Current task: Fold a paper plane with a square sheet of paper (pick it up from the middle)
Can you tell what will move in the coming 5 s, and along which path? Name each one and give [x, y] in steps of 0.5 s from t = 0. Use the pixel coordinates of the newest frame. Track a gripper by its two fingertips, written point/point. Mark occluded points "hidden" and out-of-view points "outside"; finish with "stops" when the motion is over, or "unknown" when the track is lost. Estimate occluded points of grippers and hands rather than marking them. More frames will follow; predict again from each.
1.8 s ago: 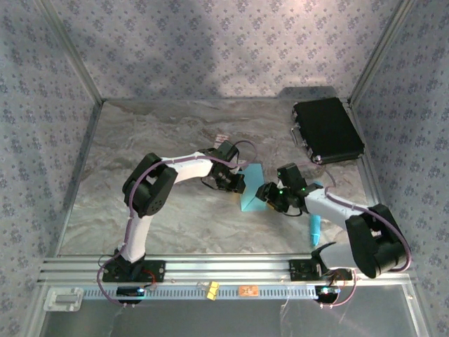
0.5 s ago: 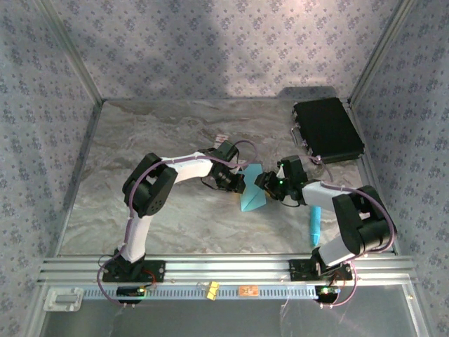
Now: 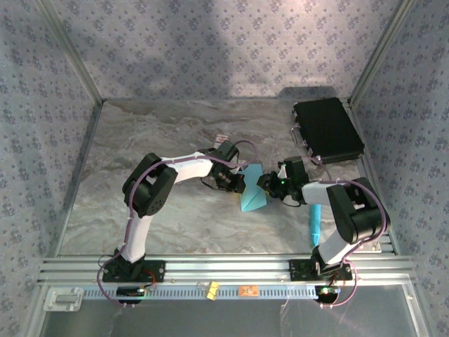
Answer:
light blue folded paper: [253, 187] [252, 187] [256, 185] [264, 184] [266, 182] [246, 188] [234, 192] stops
robot's left gripper: [242, 193]/[243, 193] [242, 193]/[244, 193] [233, 189]/[238, 189] [215, 187]/[222, 187] [180, 181]/[189, 177] [169, 179]/[177, 174] [173, 180]/[182, 174] [204, 183]/[211, 178] [211, 184]/[218, 179] [219, 185]/[226, 180] [221, 187]/[227, 182]
robot's right gripper: [257, 183]/[261, 187] [260, 184]/[261, 185] [263, 182]/[263, 182] [267, 181]/[267, 181] [270, 175]/[270, 175] [240, 187]/[241, 187] [222, 185]/[230, 184] [247, 190]/[249, 191] [241, 190]/[242, 191] [245, 193]/[245, 194] [245, 193]/[245, 194]

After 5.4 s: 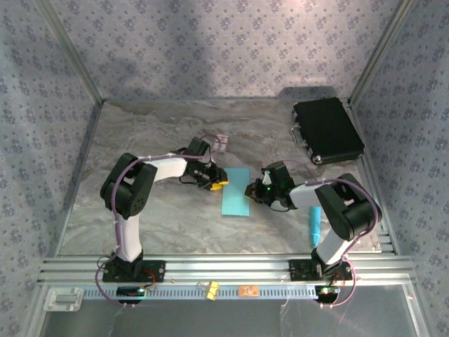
robot's left gripper: [222, 187]/[228, 183] [224, 187]/[229, 184] [225, 187]/[227, 186] [222, 184]/[222, 184] [221, 184]/[222, 184] [222, 183]/[222, 183] [222, 183]/[222, 183] [222, 183]/[222, 183] [222, 183]/[222, 183] [218, 186]/[223, 182] [207, 178]/[215, 173]
robot's right gripper: [245, 193]/[245, 194] [245, 193]/[245, 194] [246, 193]/[246, 193] [244, 184]/[252, 186] [222, 213]/[233, 202] [221, 212]/[229, 200] [226, 207]/[229, 203] [228, 207]/[230, 204] [226, 207]/[228, 205] [227, 205]/[228, 205] [224, 205]/[224, 205]

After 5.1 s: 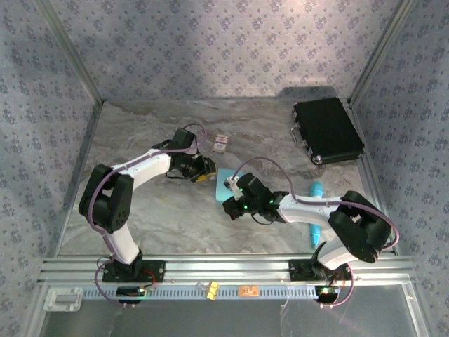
robot's left gripper: [207, 177]/[215, 173] [225, 172]/[227, 172] [225, 185]/[225, 185] stops
robot's right gripper: [224, 206]/[224, 206] [220, 210]/[220, 210] [224, 210]/[224, 210] [230, 207]/[230, 207] [232, 205]/[233, 205] stops

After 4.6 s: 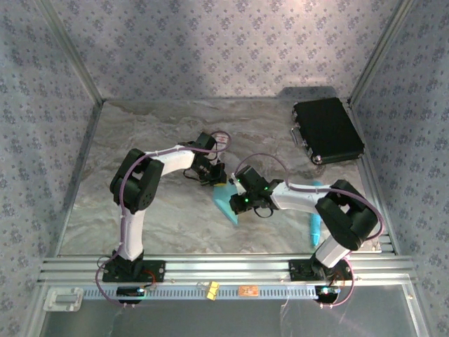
robot's left gripper: [225, 185]/[225, 185] [225, 185]/[225, 185] [225, 185]/[225, 185] [223, 182]/[225, 181] [216, 176]/[217, 175] [220, 194]/[220, 193] [224, 193]/[224, 193] [224, 194]/[225, 194] [224, 197]/[224, 197] [223, 201]/[223, 201] [223, 201]/[223, 201]

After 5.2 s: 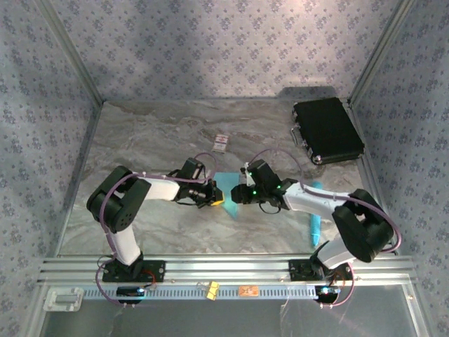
robot's left gripper: [223, 201]/[224, 200] [224, 200]/[224, 200] [224, 200]/[224, 200] [224, 200]/[224, 200] [225, 199]/[225, 199] [225, 199]/[225, 199] [225, 199]/[225, 199] [225, 194]/[226, 193] [226, 203]/[227, 203] [221, 197]/[222, 197] [216, 193]/[216, 193]
robot's right gripper: [233, 196]/[240, 195] [223, 208]/[223, 208] [225, 211]/[225, 211] [226, 212]/[227, 212] [232, 216]/[232, 216] [235, 213]/[236, 214] [229, 208]/[229, 208] [234, 212]/[234, 212] stops

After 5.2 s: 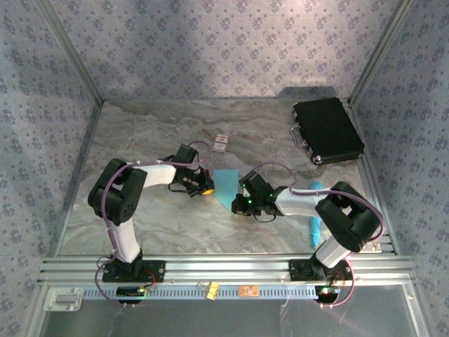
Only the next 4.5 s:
robot's left gripper: [213, 190]/[214, 190] [212, 185]/[214, 184] [221, 195]/[221, 195] [221, 195]/[221, 195] [221, 195]/[222, 195] [221, 195]/[222, 195] [224, 197]/[224, 197] [215, 195]/[223, 192] [198, 190]/[207, 185] [202, 194]/[210, 188]
robot's right gripper: [234, 210]/[234, 210] [235, 210]/[235, 210] [235, 210]/[236, 210] [225, 202]/[225, 202] [227, 207]/[227, 207] [239, 217]/[239, 217] [245, 213]/[248, 213] [241, 198]/[250, 199] [237, 194]/[244, 194] [234, 196]/[237, 196]

